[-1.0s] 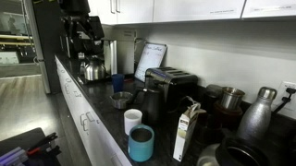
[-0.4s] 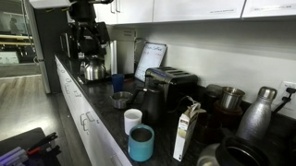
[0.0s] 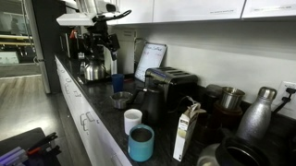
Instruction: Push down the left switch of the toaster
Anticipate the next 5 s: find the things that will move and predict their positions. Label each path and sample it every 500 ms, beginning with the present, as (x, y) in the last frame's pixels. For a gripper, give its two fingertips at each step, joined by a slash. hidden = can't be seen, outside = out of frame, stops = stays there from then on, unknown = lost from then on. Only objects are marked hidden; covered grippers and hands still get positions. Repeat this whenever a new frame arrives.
gripper: (114, 59)/(98, 57) (118, 60)/(102, 58) (118, 59)/(103, 57) (123, 61)/(111, 60) (131, 66)/(119, 64) (133, 66)/(122, 64) (134, 66)/(123, 63) (143, 70)/(134, 67) (152, 74)/(143, 70) (152, 73)/(147, 70) (149, 70)/(148, 70)

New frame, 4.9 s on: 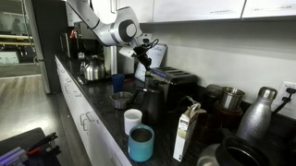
black toaster lever: (149, 77) (149, 77) (149, 78) (149, 78) (149, 81) (148, 84) (148, 85) stops
gripper: (149, 70)/(148, 70) (148, 70)/(148, 70) (149, 76)/(149, 76) (148, 77)/(148, 77) (147, 80)/(147, 80) (147, 82)/(147, 82) (147, 83)/(147, 83) (147, 84)/(147, 84) (147, 83)/(147, 83) (146, 83)/(146, 83) (142, 78)/(142, 78)

